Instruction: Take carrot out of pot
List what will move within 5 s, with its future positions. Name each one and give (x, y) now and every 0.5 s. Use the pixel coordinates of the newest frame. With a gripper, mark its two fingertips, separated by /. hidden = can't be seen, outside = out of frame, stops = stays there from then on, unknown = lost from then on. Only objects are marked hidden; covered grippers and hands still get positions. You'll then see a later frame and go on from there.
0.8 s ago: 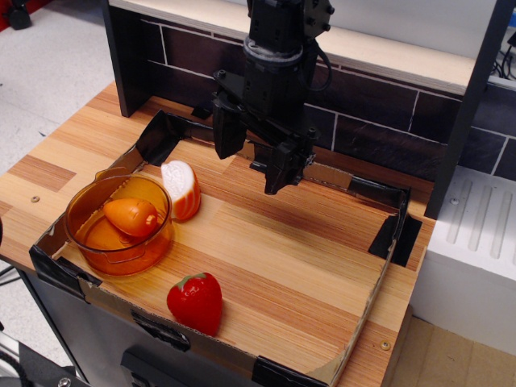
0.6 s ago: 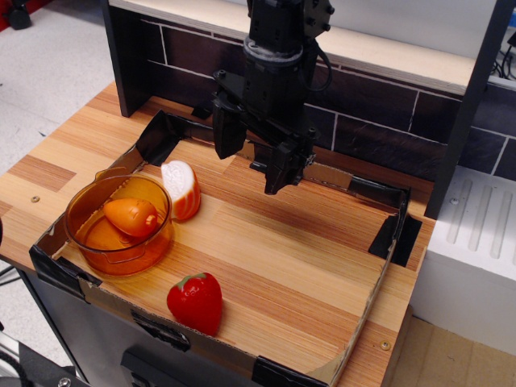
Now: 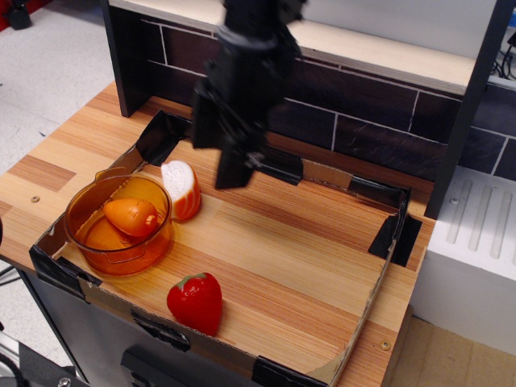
orange toy carrot: (131, 217) (131, 217) (131, 217) (131, 217) (127, 220) (123, 226) (120, 231) (118, 212) (148, 160) (200, 154) (261, 186)
black robot gripper: (202, 147)/(229, 187) (172, 149)/(154, 184) (152, 159)/(105, 193) (151, 180)/(97, 220) (151, 202)/(100, 243) (148, 220)/(97, 259) (145, 225)/(105, 256) (141, 208)/(103, 239) (165, 157)/(134, 188) (213, 151)/(189, 180) (274, 179)/(254, 208)

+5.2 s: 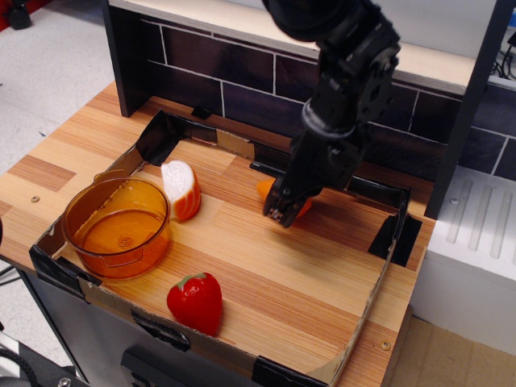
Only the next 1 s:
orange toy carrot: (285, 198) (277, 208) (271, 211)
black robot gripper: (298, 190)/(280, 219) (292, 201)/(274, 233) (294, 202)/(272, 239)

